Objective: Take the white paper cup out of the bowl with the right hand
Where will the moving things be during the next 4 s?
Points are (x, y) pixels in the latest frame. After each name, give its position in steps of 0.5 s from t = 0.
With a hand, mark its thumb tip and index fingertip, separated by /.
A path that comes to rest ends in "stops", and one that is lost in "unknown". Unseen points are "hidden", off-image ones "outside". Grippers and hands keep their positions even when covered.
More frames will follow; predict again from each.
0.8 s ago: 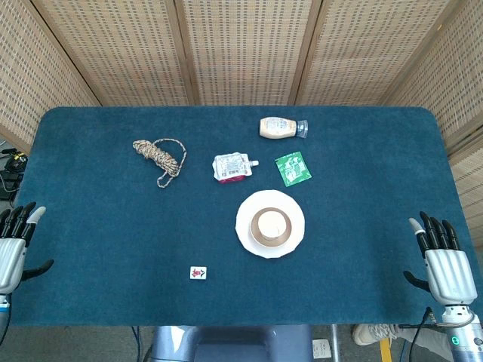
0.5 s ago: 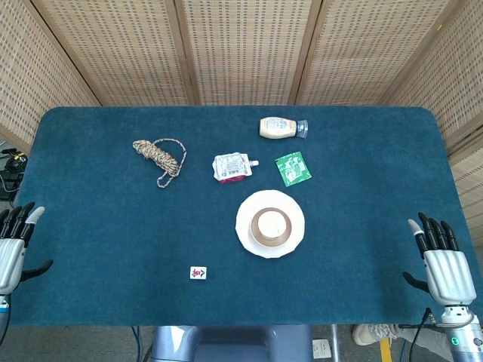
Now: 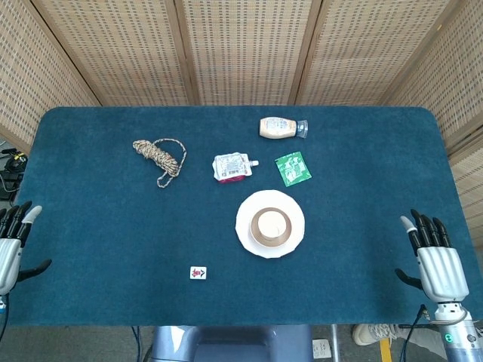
white paper cup: (272, 225) (272, 225) (272, 225) (272, 226) (275, 220) (303, 196) (346, 206) (355, 211) (356, 213)
right robot hand: (396, 270)/(402, 217) (342, 254)/(335, 206) (300, 245)/(285, 202) (282, 242)/(270, 206) (281, 232)/(272, 199) (308, 210)/(306, 174) (349, 219)/(349, 185) (357, 226)/(357, 187) (374, 232)/(377, 182)

